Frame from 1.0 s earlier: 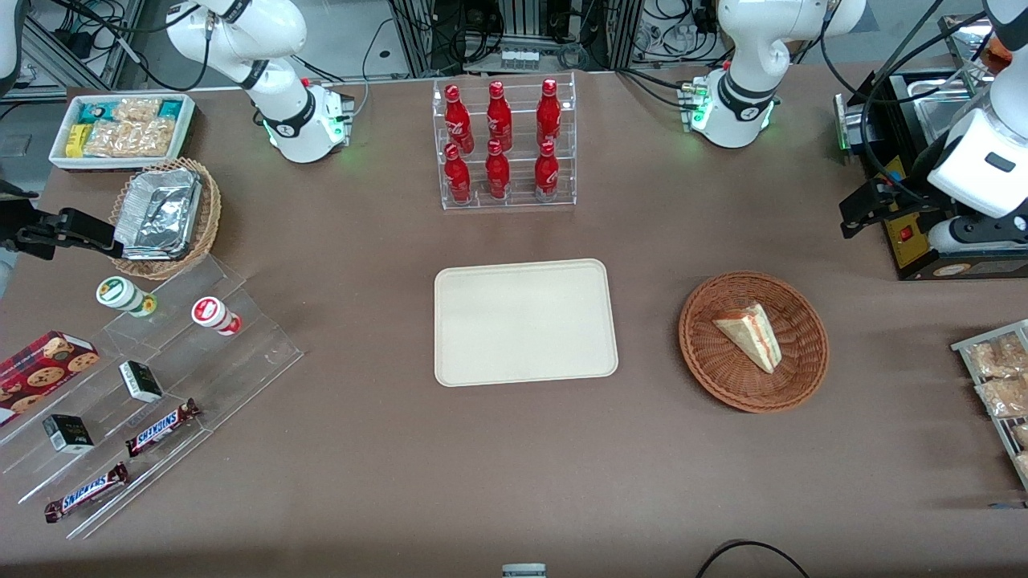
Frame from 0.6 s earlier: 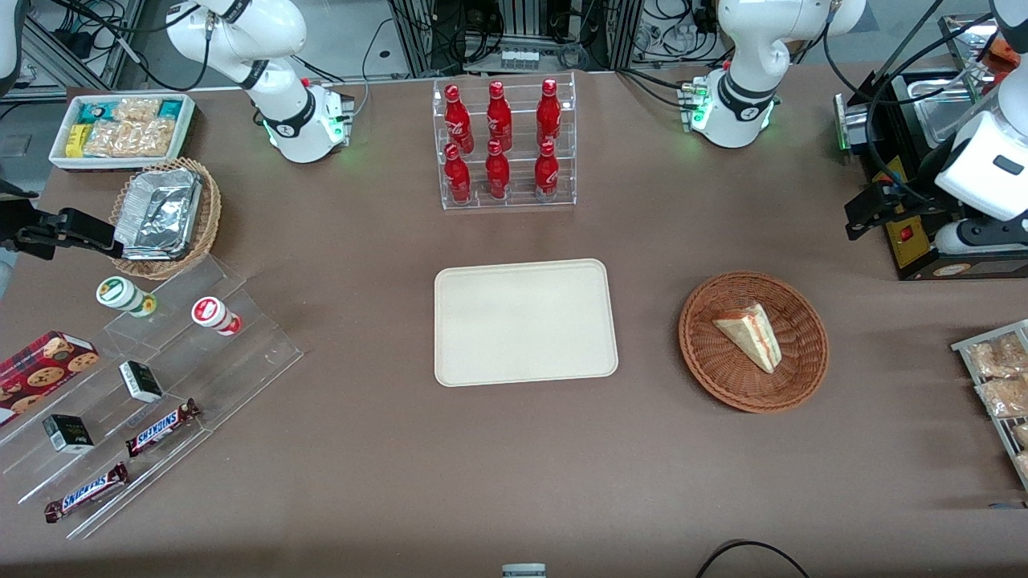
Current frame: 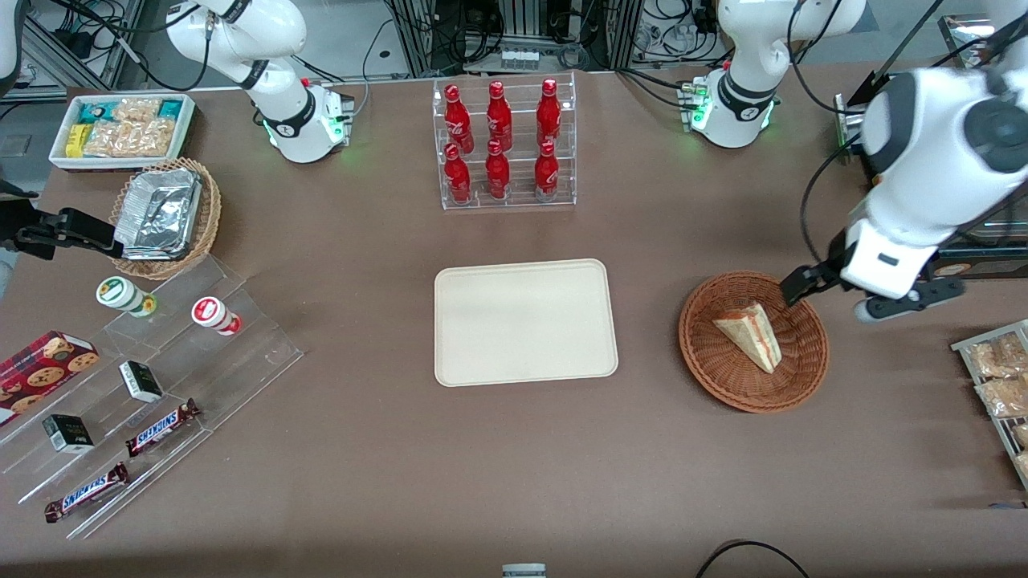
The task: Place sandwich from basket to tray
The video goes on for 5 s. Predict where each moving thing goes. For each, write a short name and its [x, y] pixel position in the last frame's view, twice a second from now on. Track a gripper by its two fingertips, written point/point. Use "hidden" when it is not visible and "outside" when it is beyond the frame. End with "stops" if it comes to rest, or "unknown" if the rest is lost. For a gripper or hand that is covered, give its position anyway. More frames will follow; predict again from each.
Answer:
triangular sandwich: [750, 336] [750, 336] [750, 336] [751, 335] [761, 332] [712, 321] [609, 321] [533, 325] [517, 326] stops
gripper: [789, 301]/[840, 286] [754, 319]/[788, 294] [741, 330]/[770, 305] [735, 336]/[759, 315] [750, 332]/[760, 323] [711, 294]/[721, 290] [594, 285]/[604, 283] [521, 296]/[530, 295] [513, 298]/[522, 298] [510, 301]/[525, 300] [496, 301]/[541, 296]

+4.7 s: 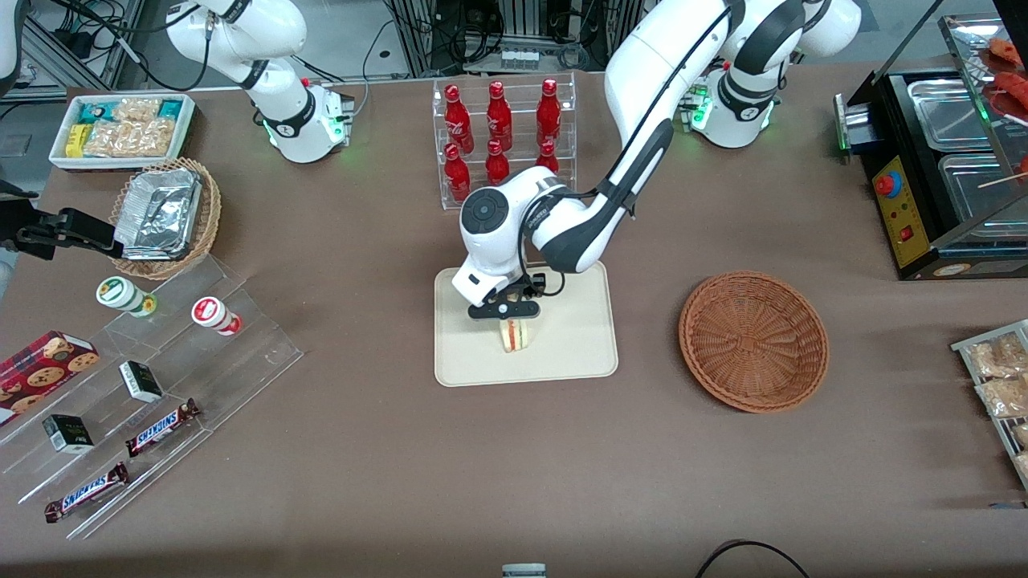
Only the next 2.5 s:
gripper: [501, 303]/[528, 301] [512, 296]/[561, 288] [624, 297]/[679, 276] [758, 259]/[820, 244] [823, 227]/[888, 222] [846, 211]/[913, 208]

